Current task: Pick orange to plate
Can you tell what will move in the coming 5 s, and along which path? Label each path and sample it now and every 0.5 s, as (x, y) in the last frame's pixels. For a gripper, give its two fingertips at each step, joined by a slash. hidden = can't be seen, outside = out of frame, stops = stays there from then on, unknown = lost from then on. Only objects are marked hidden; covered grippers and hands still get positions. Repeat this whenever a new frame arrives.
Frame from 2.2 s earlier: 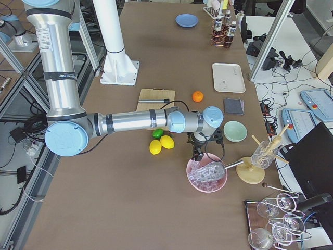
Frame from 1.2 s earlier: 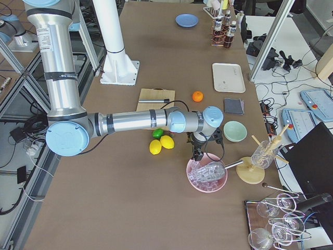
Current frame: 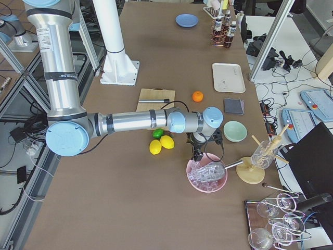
robot's left gripper: outside outside outside outside outside outside/(190, 3) (191, 7)/(190, 11) (190, 10)/(189, 14) (189, 12)/(188, 16) (188, 14)/(187, 17) (187, 15)/(187, 17)
robot's right gripper: (188, 143)/(192, 159) (188, 143)/(192, 159) (188, 143)/(192, 159) (187, 143)/(192, 159) (188, 143)/(193, 158) (189, 142)/(193, 157) (189, 141)/(194, 156) (189, 140)/(194, 155) (191, 139)/(196, 154) stops

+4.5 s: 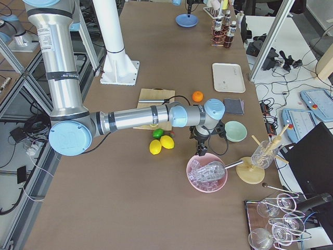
blue plate: (187, 20) (189, 22) (191, 23) (192, 27) (190, 35) (182, 54) (175, 63) (168, 69) (166, 72) stops
orange: (198, 96) (198, 96) (198, 96) hidden hidden (198, 96) (198, 96) (198, 96) (196, 92) (193, 85) (191, 78)
robot's left gripper: (188, 14)/(187, 17) (187, 15)/(187, 17) (189, 16)/(189, 17) (193, 16)/(193, 16) (187, 27)/(187, 28) (179, 46)/(179, 46) (168, 60)/(168, 60) (164, 64)/(164, 64) (163, 64)/(164, 65) (163, 62)/(165, 65) (173, 55)/(174, 57)
robot's right gripper: (191, 139)/(197, 154) (191, 138)/(197, 153) (193, 135)/(199, 150) (195, 120)/(202, 134) (194, 102)/(200, 115) (194, 89)/(198, 100) (196, 87)/(200, 97) (198, 89)/(202, 99) (195, 91)/(199, 100) (196, 92)/(199, 100) (191, 76)/(194, 83)

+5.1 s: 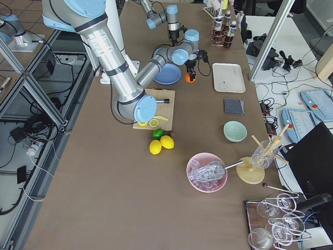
orange: (190, 78) (177, 74) (165, 71) stops
robot's left gripper: (175, 53)/(176, 55) (185, 40)/(186, 42) (186, 38)/(187, 41) (186, 37)/(187, 40) (186, 37)/(187, 40) (193, 27)/(194, 30) (197, 4)/(196, 9) outside outside stops
robot's right gripper: (188, 74)/(191, 81) (168, 68)/(170, 74) (163, 69)/(165, 75) (164, 70)/(166, 76) (164, 68)/(167, 76) (178, 68)/(180, 78) (195, 89)/(199, 101) (201, 125)/(208, 140) (191, 154)/(197, 171) (185, 159)/(191, 178) (185, 160)/(190, 179)

